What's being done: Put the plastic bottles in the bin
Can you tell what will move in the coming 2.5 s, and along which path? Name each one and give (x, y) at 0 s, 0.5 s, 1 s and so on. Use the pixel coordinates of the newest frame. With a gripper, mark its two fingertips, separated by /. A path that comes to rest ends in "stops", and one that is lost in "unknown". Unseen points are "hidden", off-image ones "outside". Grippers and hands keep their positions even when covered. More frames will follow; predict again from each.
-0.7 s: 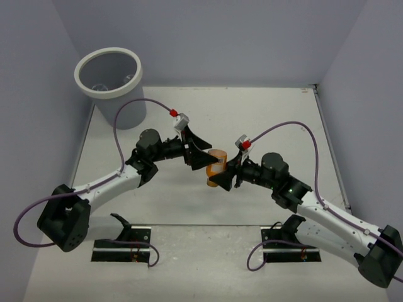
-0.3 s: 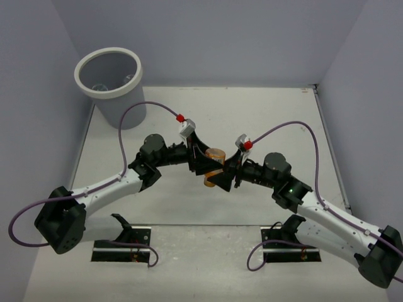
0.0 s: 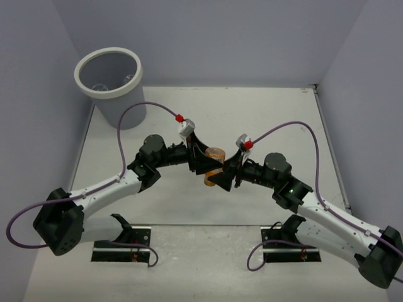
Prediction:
orange plastic bottle: (214, 165) (150, 86) (111, 69) (107, 81) stops
robot's left gripper: (219, 154)/(222, 163) (172, 74)/(185, 78) (89, 49)/(109, 40) (93, 51)/(117, 43) (146, 137)/(165, 136) (143, 145)/(162, 143)
robot's right gripper: (208, 178)/(215, 167) (219, 168)/(237, 161) (227, 160)/(248, 157) (232, 158)/(254, 159) (248, 156)/(269, 163) (252, 157)/(271, 166)

